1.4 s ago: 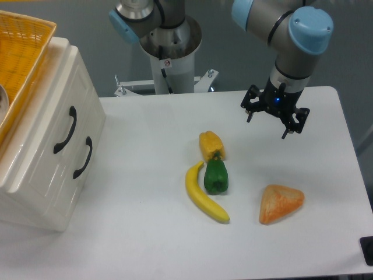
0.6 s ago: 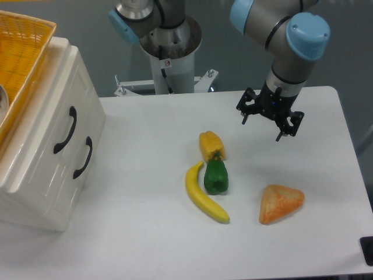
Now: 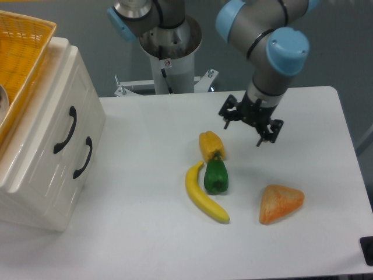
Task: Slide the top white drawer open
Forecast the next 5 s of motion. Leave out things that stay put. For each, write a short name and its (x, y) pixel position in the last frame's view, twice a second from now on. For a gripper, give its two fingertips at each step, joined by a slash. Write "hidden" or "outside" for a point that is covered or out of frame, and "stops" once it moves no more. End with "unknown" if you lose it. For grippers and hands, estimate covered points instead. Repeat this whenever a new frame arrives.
gripper: (258, 143)/(228, 127) (227, 146)/(197, 131) (194, 151)/(163, 139) (166, 153)/(134, 142) (144, 149)/(110, 139) (128, 144)/(93, 136) (121, 144)/(86, 135) (114, 144)/(79, 134) (107, 144)/(72, 133) stops

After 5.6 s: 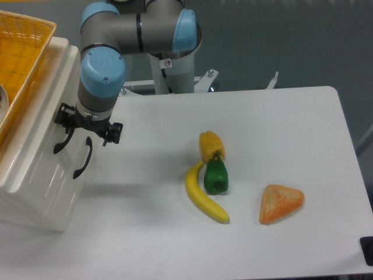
top white drawer: (47, 125) (47, 125) (47, 126) (48, 126) (50, 127) (55, 129) (61, 130) (65, 130) (71, 131) (76, 132) (81, 133)
gripper: (104, 142)/(70, 131) (103, 141)/(69, 129) (104, 141)/(70, 129) (106, 142)/(72, 131) (110, 143)/(77, 133) (120, 144)/(86, 135) (131, 147)/(98, 136) (140, 147)/(107, 136) (151, 148)/(118, 136) (161, 150)/(129, 138) (171, 151)/(138, 138)

